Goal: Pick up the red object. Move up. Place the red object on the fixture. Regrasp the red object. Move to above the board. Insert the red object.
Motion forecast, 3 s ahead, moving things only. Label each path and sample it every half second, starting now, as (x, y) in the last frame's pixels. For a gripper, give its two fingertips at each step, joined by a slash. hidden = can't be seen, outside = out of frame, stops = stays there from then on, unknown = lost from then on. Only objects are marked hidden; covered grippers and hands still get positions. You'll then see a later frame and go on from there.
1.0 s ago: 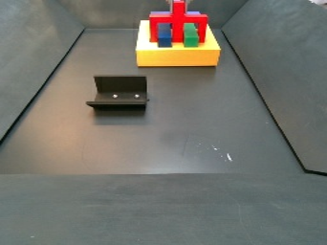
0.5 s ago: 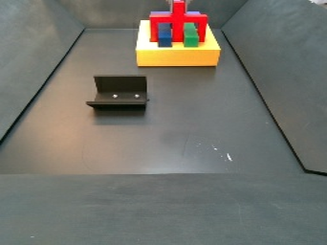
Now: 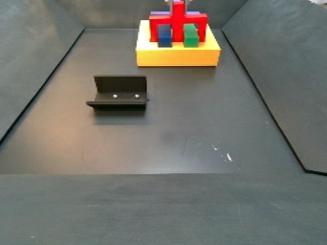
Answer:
gripper: (170, 13)/(184, 12) (171, 13)/(185, 12) (171, 13)/(185, 13) (171, 12)/(184, 12) (171, 11)/(185, 11) (169, 16)/(182, 15) (170, 21)/(183, 20)

